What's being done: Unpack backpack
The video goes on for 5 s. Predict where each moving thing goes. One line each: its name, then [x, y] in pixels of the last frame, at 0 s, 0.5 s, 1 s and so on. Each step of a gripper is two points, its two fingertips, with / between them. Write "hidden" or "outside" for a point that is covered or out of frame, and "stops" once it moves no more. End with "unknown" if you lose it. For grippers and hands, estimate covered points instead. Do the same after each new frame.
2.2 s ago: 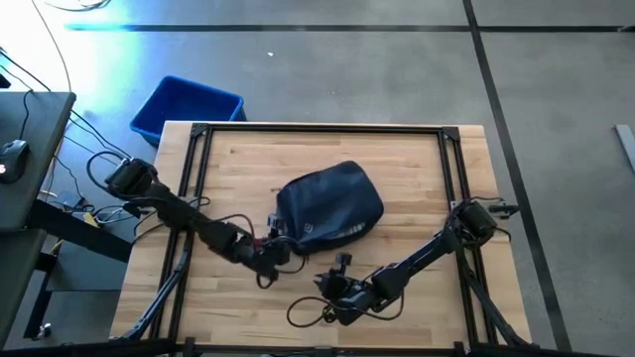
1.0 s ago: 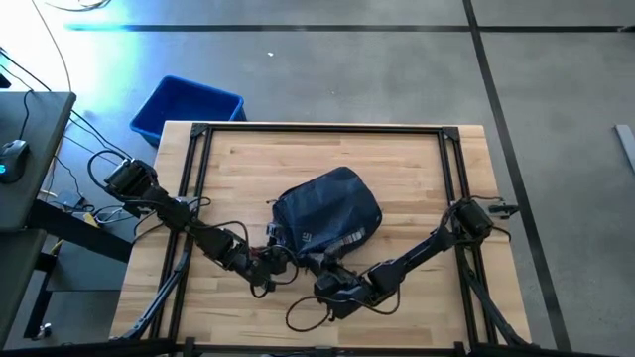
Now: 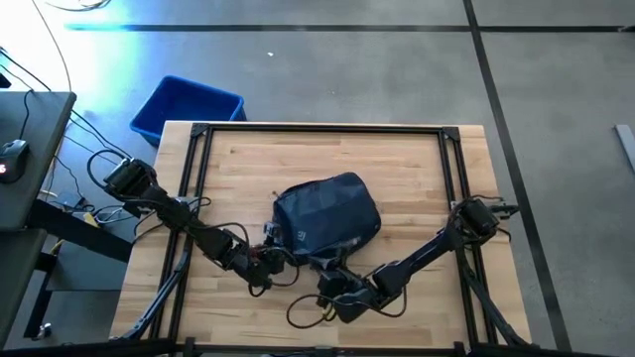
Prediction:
navy blue zippered bag: [326, 217] [321, 217] [312, 212] [307, 211] [305, 212] [302, 213] [294, 214] [292, 208] stops
robot's left gripper: [292, 252]/[292, 252] [275, 238]/[275, 238] [254, 205]/[254, 206] [286, 239]/[286, 249] [318, 241]/[317, 252] [308, 256]/[308, 256] [291, 256]/[291, 256] [278, 241]/[277, 245] [287, 262]/[287, 267] [306, 256]/[305, 261] [314, 254]/[313, 260]
robot's right gripper: [310, 260]/[310, 260] [320, 250]/[320, 250] [325, 248]/[325, 248] [323, 251]/[323, 251] [320, 254]/[320, 254] [327, 254]/[327, 254] [340, 251]/[340, 251] [328, 266]/[328, 266] [320, 261]/[324, 251] [318, 250]/[321, 243] [317, 256]/[317, 256]

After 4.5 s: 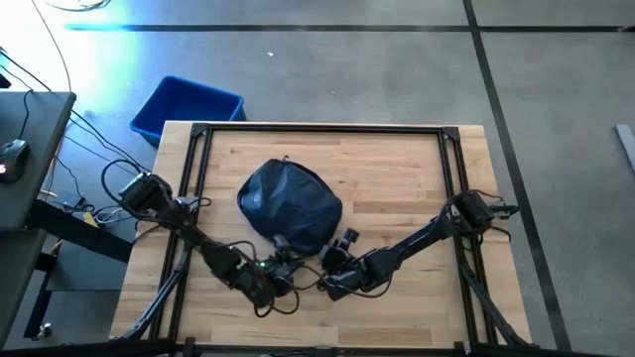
navy blue zippered bag: [290, 206] [291, 209] [292, 212] [295, 215] [304, 218] [320, 222] [321, 226] [318, 232] [309, 246] [306, 252] [309, 255]
robot's left gripper: [306, 256]/[305, 261] [314, 254]/[313, 260] [311, 256]/[311, 257] [299, 271]/[299, 271] [284, 249]/[284, 250] [287, 261]/[287, 268] [314, 273]/[312, 279] [309, 278]/[309, 278] [288, 293]/[288, 293] [283, 301]/[283, 301] [282, 300]/[282, 300]
robot's right gripper: [318, 250]/[321, 243] [317, 256]/[317, 256] [318, 260]/[318, 260] [342, 248]/[342, 248] [333, 273]/[333, 273] [311, 275]/[311, 275] [311, 288]/[311, 288] [322, 278]/[322, 278] [364, 249]/[364, 249] [370, 251]/[370, 251] [379, 256]/[384, 250]

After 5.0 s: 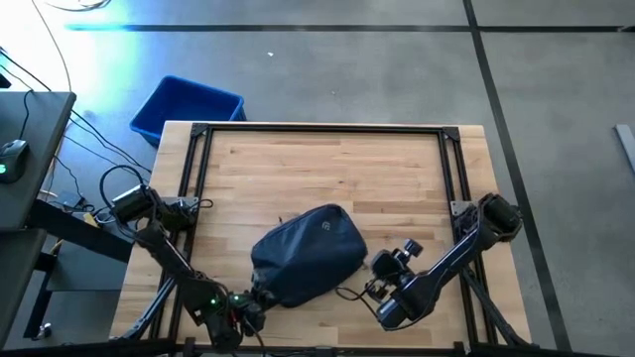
navy blue zippered bag: [309, 255] [303, 250] [302, 243] [310, 241] [322, 235] [326, 221] [326, 221] [325, 211] [324, 205] stops
robot's left gripper: [282, 300]/[282, 300] [275, 297]/[275, 298] [263, 269]/[263, 274] [263, 254]/[265, 262] [268, 218]/[270, 222] [268, 202]/[270, 206] [282, 230]/[282, 231] [282, 213]/[282, 213] [273, 219]/[273, 220] [279, 211]/[279, 211] [294, 198]/[294, 198]
robot's right gripper: [379, 256]/[384, 250] [357, 261]/[364, 250] [322, 254]/[326, 244] [341, 266]/[347, 256] [346, 240]/[352, 232] [356, 224]/[362, 217] [355, 236]/[362, 228] [358, 221]/[366, 215] [357, 227]/[364, 220] [365, 223]/[372, 215] [355, 214]/[362, 208]

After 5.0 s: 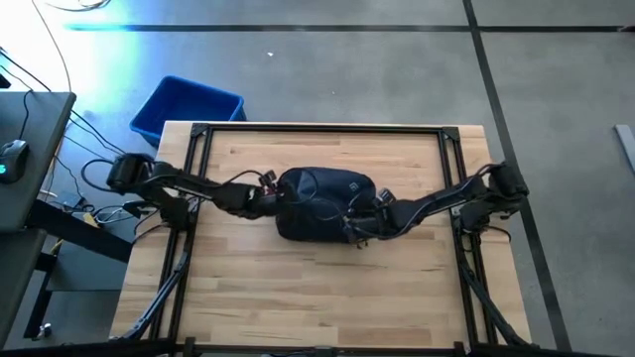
navy blue zippered bag: [325, 204] [327, 213] [328, 221] [328, 228] stops
robot's left gripper: [294, 198]/[294, 198] [303, 221]/[303, 221] [294, 211]/[294, 211] [280, 217]/[280, 217] [232, 187]/[232, 187] [232, 200]/[232, 200] [248, 211]/[248, 211] stops
robot's right gripper: [355, 214]/[362, 208] [360, 228]/[367, 221] [361, 230]/[368, 222] [391, 216]/[396, 208] [395, 204]/[395, 201] [394, 206]/[394, 205] [389, 206]/[389, 206] [389, 210]/[389, 209] [401, 200]/[401, 200] [400, 198]/[400, 197] [400, 194]/[400, 193]

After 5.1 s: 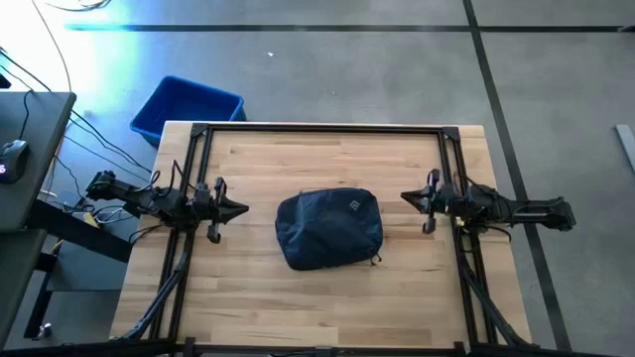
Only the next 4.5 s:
robot's right gripper: [400, 195]/[400, 194] [400, 214]/[400, 213] stops

